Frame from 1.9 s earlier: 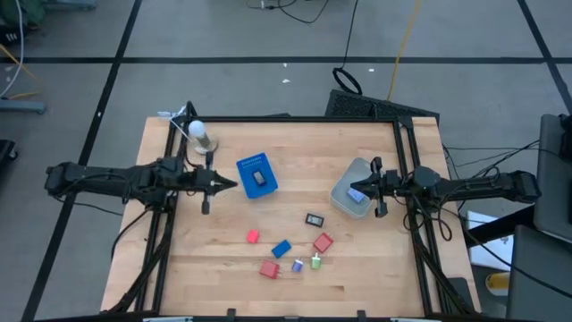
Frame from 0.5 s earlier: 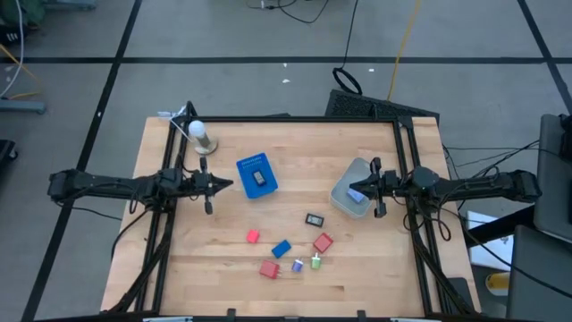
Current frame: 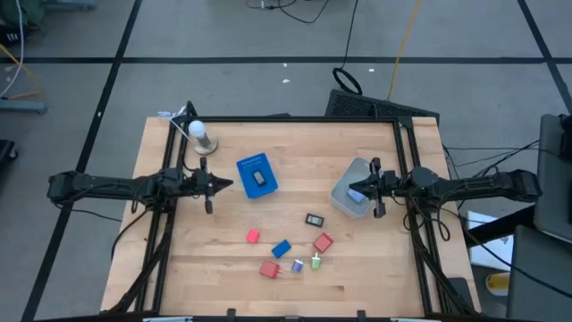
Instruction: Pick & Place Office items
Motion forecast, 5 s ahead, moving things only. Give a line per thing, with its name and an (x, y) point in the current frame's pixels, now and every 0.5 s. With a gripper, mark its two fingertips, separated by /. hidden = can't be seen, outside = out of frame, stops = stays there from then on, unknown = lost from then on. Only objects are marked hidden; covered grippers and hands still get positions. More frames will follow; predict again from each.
robot's right gripper: (350, 186)/(350, 186) (350, 186)/(350, 186) (353, 191)/(353, 191) (343, 198)/(343, 197) (331, 206)/(331, 206) (320, 211)/(320, 208) (319, 242)/(312, 223) (317, 252)/(310, 233) (326, 253)/(316, 236) stops

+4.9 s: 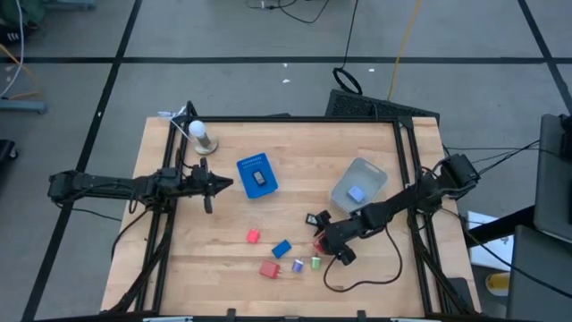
red charger block: (323, 242) (323, 242) (327, 236) (338, 218) (357, 194) (360, 188) (358, 184) (357, 181) stops
robot's right gripper: (323, 252)/(313, 236) (323, 249)/(316, 239) (326, 243)/(320, 231) (336, 230)/(331, 215) (358, 202)/(356, 187) (360, 194)/(359, 181) (357, 193)/(356, 180) (355, 187)/(356, 175) stops

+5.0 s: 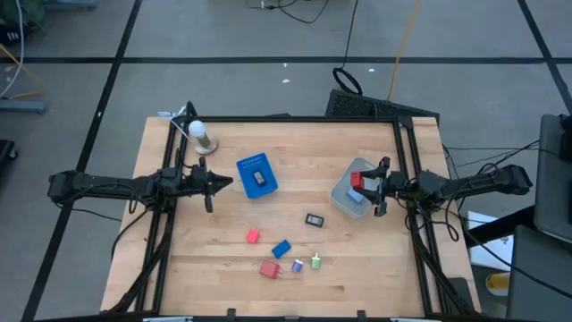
robot's right gripper: (354, 188)/(355, 176) (349, 187)/(351, 175) (345, 184)/(348, 172) (354, 187)/(358, 177) (356, 188)/(361, 179) (354, 192)/(360, 181) (350, 190)/(354, 177) (352, 175)/(352, 174) (360, 179)/(360, 179) stops

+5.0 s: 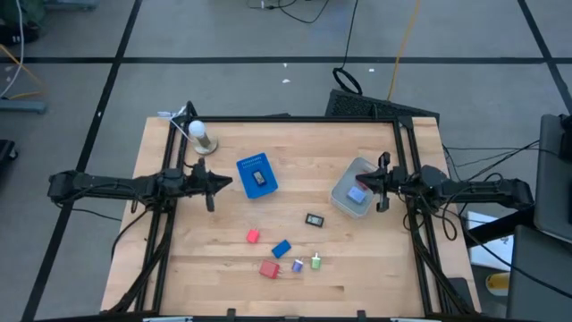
black labelled eraser: (315, 220) (315, 220) (315, 220) (315, 220) (315, 220) (315, 220) (314, 220) (313, 221) (308, 212) (291, 199) (259, 186)
robot's left gripper: (232, 179)/(233, 180) (238, 177)/(238, 177) (276, 177)/(276, 177) (303, 198)/(303, 199) (317, 212)/(316, 220) (318, 210)/(314, 230) (315, 209)/(312, 226) (312, 216)/(311, 224) (310, 208)/(308, 217) (281, 188)/(281, 198) (240, 169)/(242, 179)

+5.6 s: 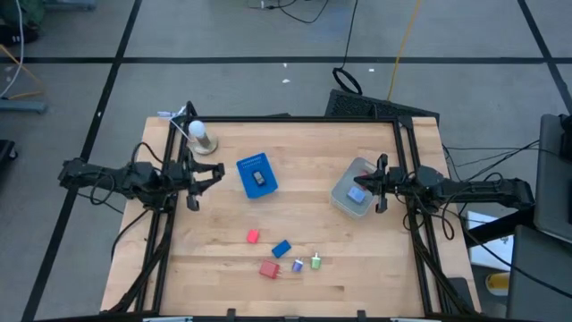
black labelled eraser: (221, 171) (222, 173) (220, 171) (227, 167) (240, 164) (254, 161) (256, 166) (257, 171) (259, 175) stops
robot's left gripper: (220, 168)/(221, 177) (222, 171)/(223, 180) (221, 170)/(223, 179) (220, 153)/(223, 161) (241, 150)/(245, 158) (250, 159)/(254, 166) (255, 171)/(257, 178) (257, 174)/(259, 181) (257, 170)/(260, 182) (252, 162)/(256, 175) (241, 170)/(241, 172)

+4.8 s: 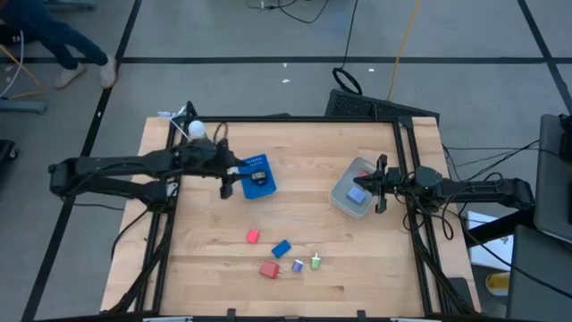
robot's left gripper: (249, 166)/(250, 175) (226, 170)/(226, 170) (214, 174)/(214, 174) (221, 185)/(221, 185) (223, 186)/(223, 187) stops
robot's right gripper: (354, 180)/(354, 180) (354, 181)/(354, 180) (354, 181)/(354, 180) (354, 181)/(354, 181) (353, 181)/(353, 181) (350, 186)/(350, 186) (329, 215)/(329, 214) (316, 243)/(314, 240) (319, 270)/(314, 253) (315, 270)/(315, 253) (313, 266)/(313, 250)

